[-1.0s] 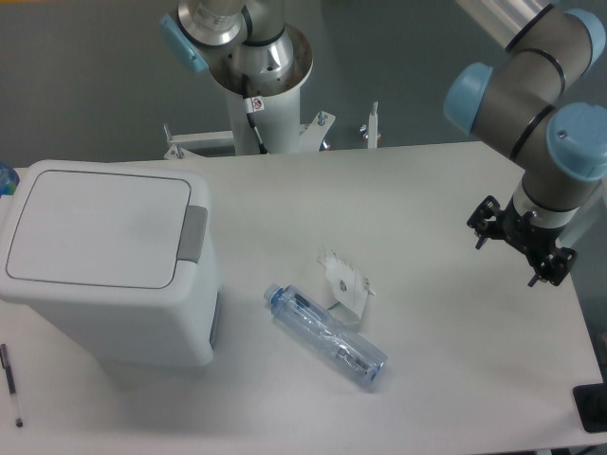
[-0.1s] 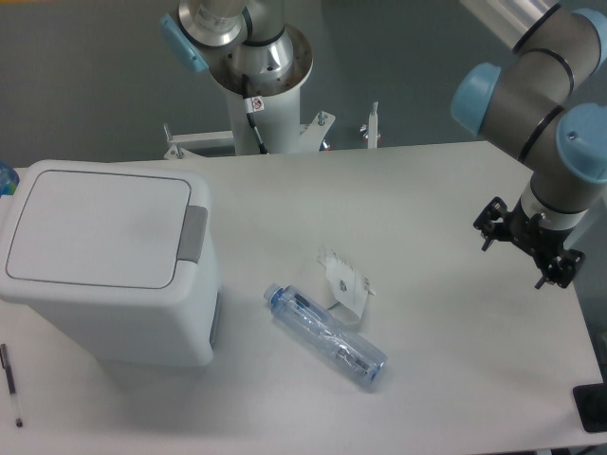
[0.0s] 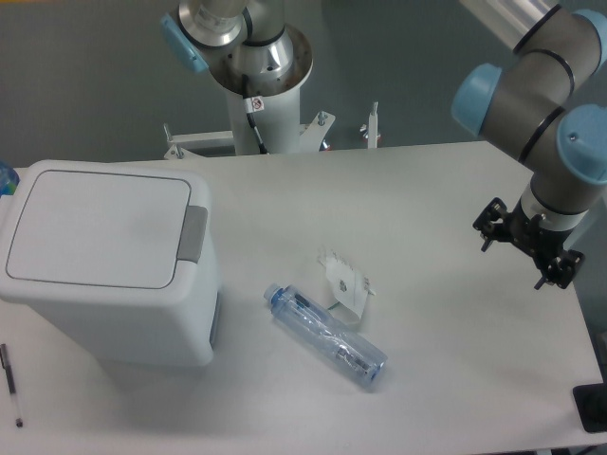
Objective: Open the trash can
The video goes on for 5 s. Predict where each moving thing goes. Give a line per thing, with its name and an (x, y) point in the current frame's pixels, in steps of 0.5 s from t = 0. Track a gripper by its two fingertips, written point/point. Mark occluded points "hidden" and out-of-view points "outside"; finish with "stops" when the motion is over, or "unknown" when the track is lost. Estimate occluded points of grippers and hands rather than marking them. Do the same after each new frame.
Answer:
gripper: (540, 283)/(490, 248) (527, 286)/(472, 259) (493, 302)/(433, 283) (462, 307)/(397, 290) (419, 303)/(354, 284) (328, 296)/(261, 275) (298, 259)/(233, 238) (270, 251)/(205, 231) (270, 249)/(206, 232) (265, 251)/(200, 235) (262, 252)/(197, 237)

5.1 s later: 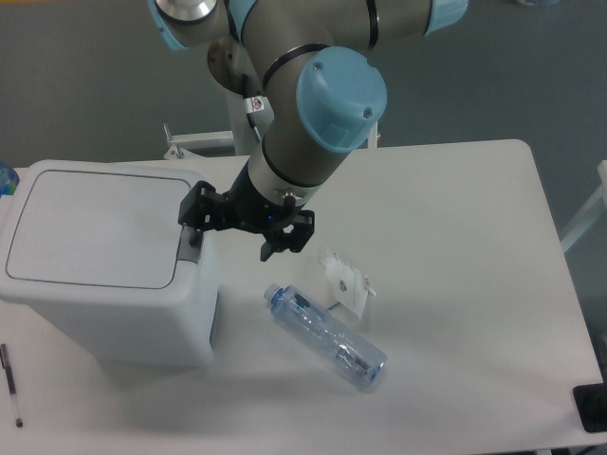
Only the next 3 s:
white trash can lid: (99, 228) (40, 195) (18, 186) stops
gripper: (262, 253)/(197, 238) (264, 255)/(200, 240) (265, 253)/(200, 238) (310, 252)/(244, 238) (413, 263)/(349, 244) (479, 280)/(419, 253) (513, 297)/(459, 263)

